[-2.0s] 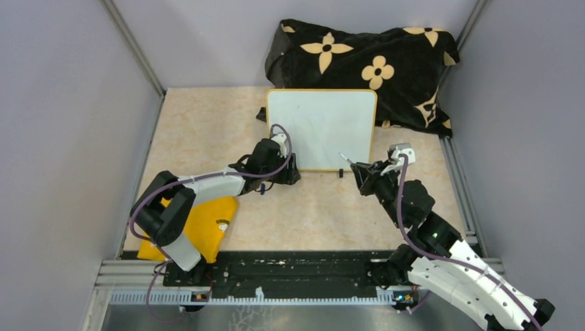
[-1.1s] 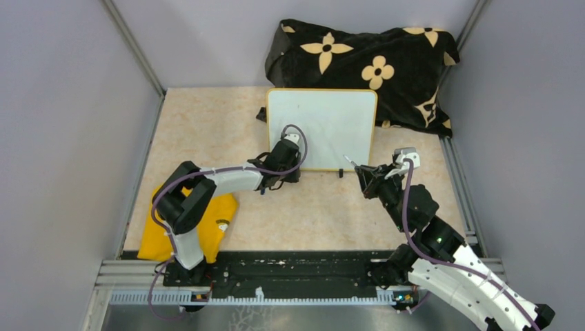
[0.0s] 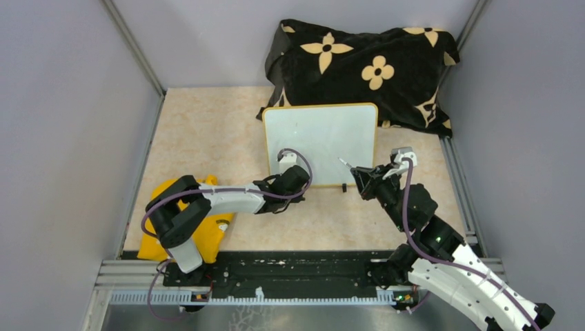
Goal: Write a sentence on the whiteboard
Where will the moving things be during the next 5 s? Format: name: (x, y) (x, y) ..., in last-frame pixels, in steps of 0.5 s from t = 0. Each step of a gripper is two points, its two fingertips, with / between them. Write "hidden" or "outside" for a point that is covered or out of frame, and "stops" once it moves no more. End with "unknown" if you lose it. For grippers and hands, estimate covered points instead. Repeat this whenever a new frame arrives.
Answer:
white marker pen: (352, 168) (351, 169) (351, 169) (349, 170) (343, 169) (340, 169) (340, 169) (339, 169) (335, 170) (331, 170) (328, 171)
robot's left gripper: (300, 192)/(300, 192) (298, 196)/(299, 196) (284, 201)/(305, 202) (246, 148)/(267, 148) (233, 130)/(256, 126) (222, 125)/(246, 119) (241, 142)/(253, 142) (257, 149)/(259, 154) (265, 151)/(266, 155) (270, 155)/(270, 157) (272, 157)/(272, 159)
robot's right gripper: (353, 168)/(355, 167) (351, 168)/(354, 167) (352, 168)/(355, 167) (351, 169)/(353, 168) (342, 169)/(345, 168) (341, 169)/(344, 168) (341, 169)/(343, 168) (341, 169)/(344, 168) (335, 168)/(338, 167) (332, 169)/(335, 168) (328, 168)/(331, 168)

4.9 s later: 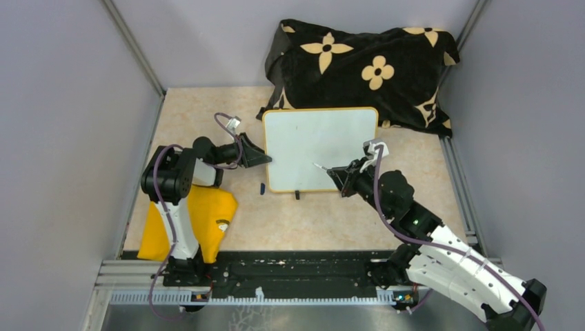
white marker pen: (329, 171) (325, 170) (324, 170) (323, 164) (314, 152) (303, 144) (298, 143) (291, 143) (288, 142) stops
robot's right gripper: (329, 169)/(331, 168) (326, 169)/(328, 168) (324, 169)/(326, 168) (322, 167)/(324, 166) (312, 148)/(314, 147) (303, 139)/(306, 139) (299, 141)/(302, 140) (292, 141)/(295, 140) stops

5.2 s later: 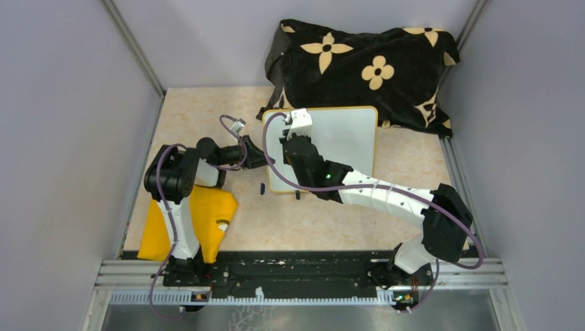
white marker pen: (285, 140) (282, 141) (285, 144) (290, 146) (289, 147) (289, 148) (290, 149) (296, 146) stops
robot's right gripper: (287, 140)/(289, 139) (284, 143)/(287, 142) (287, 145)/(290, 145) (292, 148)/(295, 147) (289, 150)/(292, 149) (285, 153)/(288, 152) (292, 149)/(294, 148) (299, 143)/(302, 143) (295, 147)/(297, 146) stops

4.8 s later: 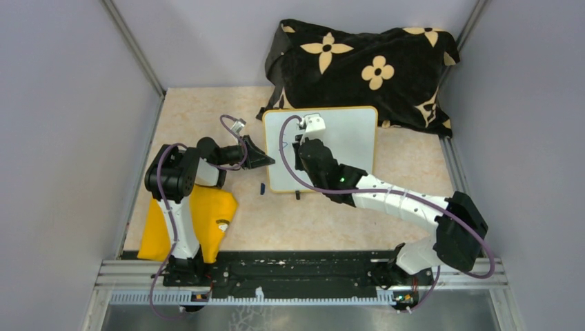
white marker pen: (297, 145) (297, 147) (297, 147) (299, 144) (299, 143) (302, 144) (304, 146) (304, 145) (305, 143) (307, 142) (310, 144)
robot's right gripper: (296, 148)/(299, 147) (296, 150)/(299, 149) (296, 149)/(299, 149) (297, 145)/(300, 145) (298, 145)/(301, 144) (302, 146)/(305, 146) (303, 148)/(305, 148) (303, 148)/(306, 147) (303, 144)/(306, 143) (305, 142)/(308, 142) (308, 145)/(311, 144)

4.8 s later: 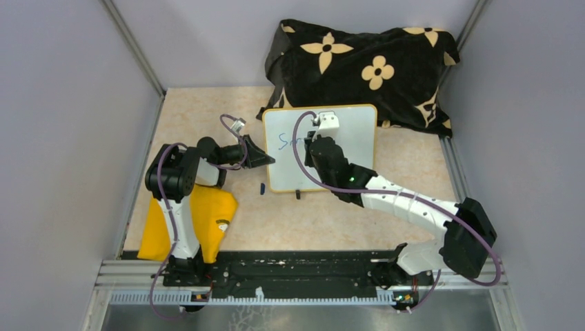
white marker pen: (309, 143) (312, 145) (313, 146) (314, 147) (315, 147) (315, 147) (315, 146) (317, 147) (322, 143) (322, 137) (321, 136)
robot's right gripper: (308, 143)/(310, 143) (309, 147)/(312, 146) (310, 148)/(313, 148) (314, 147)/(317, 147) (313, 144)/(316, 143) (313, 143)/(315, 143) (313, 143)/(316, 143) (314, 146)/(316, 146) (318, 141)/(321, 140) (318, 134)/(321, 134) (319, 134)/(321, 134)

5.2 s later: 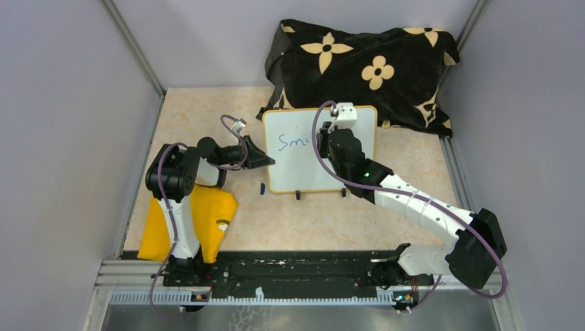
white marker pen: (321, 136) (325, 145) (329, 148) (331, 149) (330, 148) (330, 147) (330, 146) (330, 143) (329, 144) (333, 147) (339, 150)
robot's right gripper: (319, 134)/(321, 134) (321, 144)/(324, 144) (325, 149)/(327, 149) (327, 146)/(330, 146) (325, 147)/(328, 147) (327, 146)/(330, 146) (328, 144)/(331, 144) (328, 140)/(331, 140) (326, 142)/(329, 142) (328, 148)/(331, 147) (336, 149)/(339, 149)

